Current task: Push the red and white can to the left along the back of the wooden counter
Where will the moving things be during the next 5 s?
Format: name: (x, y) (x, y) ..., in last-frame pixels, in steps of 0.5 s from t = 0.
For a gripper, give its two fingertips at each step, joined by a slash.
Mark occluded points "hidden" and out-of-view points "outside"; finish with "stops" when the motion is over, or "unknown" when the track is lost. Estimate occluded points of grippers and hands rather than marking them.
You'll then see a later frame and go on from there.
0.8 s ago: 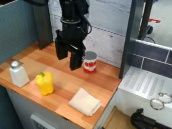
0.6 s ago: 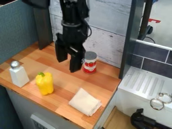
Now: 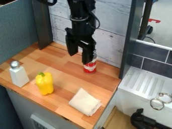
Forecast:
red and white can: (90, 63) (90, 63) (90, 63) (90, 63) (88, 63) (82, 61) (77, 60) (67, 57) (60, 54) stops
black robot gripper: (73, 55)/(87, 64) (83, 53)/(98, 60) (90, 56)/(106, 60) (90, 60)/(106, 62) (92, 60)/(108, 62) (88, 61)/(104, 63) (83, 61)/(99, 63) (71, 58)/(87, 61) (54, 50)/(70, 53) (46, 48)/(63, 52) (41, 47)/(59, 51)

